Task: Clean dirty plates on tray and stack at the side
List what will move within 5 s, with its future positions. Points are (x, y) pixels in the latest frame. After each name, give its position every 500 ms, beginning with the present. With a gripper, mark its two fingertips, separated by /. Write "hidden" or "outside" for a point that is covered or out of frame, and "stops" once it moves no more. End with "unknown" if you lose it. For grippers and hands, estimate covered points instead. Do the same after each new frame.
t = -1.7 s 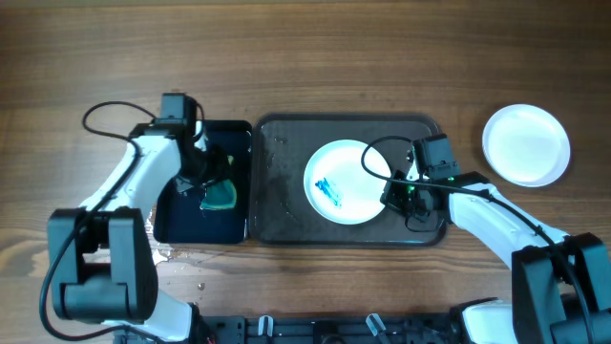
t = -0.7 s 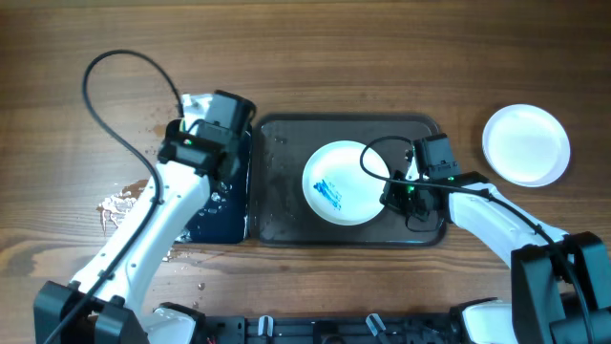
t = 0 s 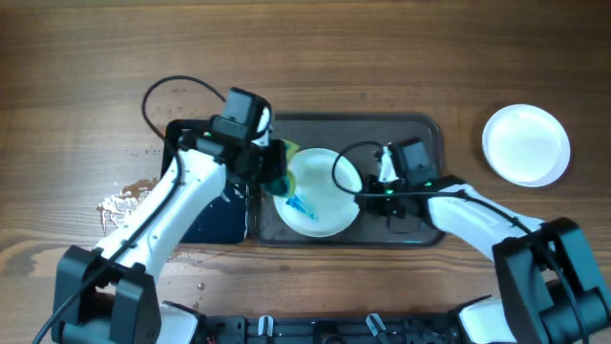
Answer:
white plate with blue stain: (318, 192) (312, 200) (313, 199) (315, 198) (313, 202) (313, 202) (314, 200) (316, 200) (317, 201) (320, 169) (286, 134)
green and yellow sponge: (284, 169) (297, 201) (317, 207) (325, 206) (290, 204) (289, 204) (304, 204) (252, 189) (211, 181) stops
robot's left gripper: (280, 167)/(280, 167) (313, 198)/(313, 198) (283, 205)/(283, 205) (316, 196)/(316, 196) (334, 219)/(334, 220) (283, 187)/(283, 187) (343, 213)/(343, 213) (259, 178)/(260, 178) (189, 189)/(230, 172) (164, 196)/(209, 172) (120, 204)/(153, 164)
robot's right gripper: (358, 200)/(358, 200) (352, 202)/(353, 202) (352, 206)/(352, 206) (356, 206)/(356, 206) (356, 208)/(356, 208) (356, 210)/(356, 210) (357, 211)/(357, 211) (357, 212)/(358, 212) (357, 212)/(358, 212) (370, 185)/(370, 186) (345, 113)/(346, 113)

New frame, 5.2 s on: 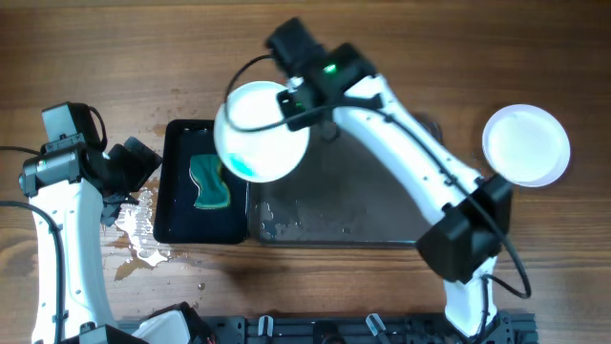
white plate with blue stain: (262, 132) (222, 119) (193, 106) (203, 94) (208, 98) (271, 80) (448, 114) (527, 135) (518, 129) stops
robot's left gripper: (120, 204)/(153, 163) (120, 201)/(152, 162) (98, 219)/(122, 174) (102, 222)/(125, 178) (102, 222)/(125, 178) (104, 221)/(126, 177) (104, 221)/(126, 177) (104, 221)/(126, 177) (162, 175)/(201, 148) (183, 164)/(243, 176) (157, 209)/(220, 222)
robot's right gripper: (302, 110)/(303, 110) (237, 94)/(238, 94) (202, 76)/(202, 76) (193, 65)/(193, 65) (208, 62)/(208, 62) (242, 113)/(243, 112) (568, 122)/(569, 122) (550, 147)/(555, 154) (495, 72)/(546, 88) (494, 106)/(574, 92) (487, 140)/(563, 126)

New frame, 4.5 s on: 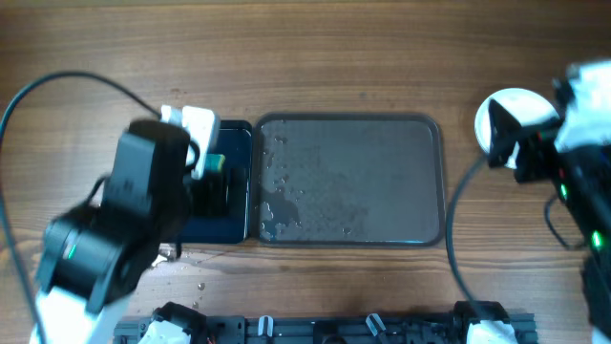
robot's left gripper: (183, 164)/(243, 176) (157, 209)/(220, 222) (156, 213)/(219, 226) (156, 213)/(219, 226) (156, 214)/(219, 227) (156, 214)/(219, 227) (156, 214)/(219, 227) (156, 214)/(219, 227) (156, 214)/(219, 227) (156, 214)/(219, 227) (129, 171)/(194, 177)
robot's right gripper: (494, 106)/(574, 92) (487, 140)/(563, 126) (476, 123)/(545, 105) (464, 131)/(528, 111) (461, 112)/(527, 89) (482, 216)/(575, 188) (416, 194)/(478, 168) (429, 180)/(478, 172) (431, 180)/(484, 171) stops

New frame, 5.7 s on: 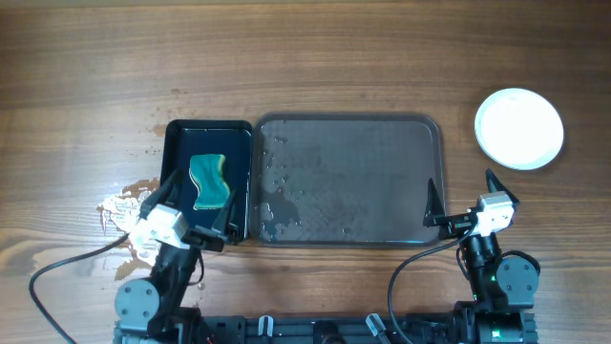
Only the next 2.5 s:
robot's left gripper: (182, 169)/(233, 186) (196, 177)/(241, 190) (200, 183)/(242, 192) stops

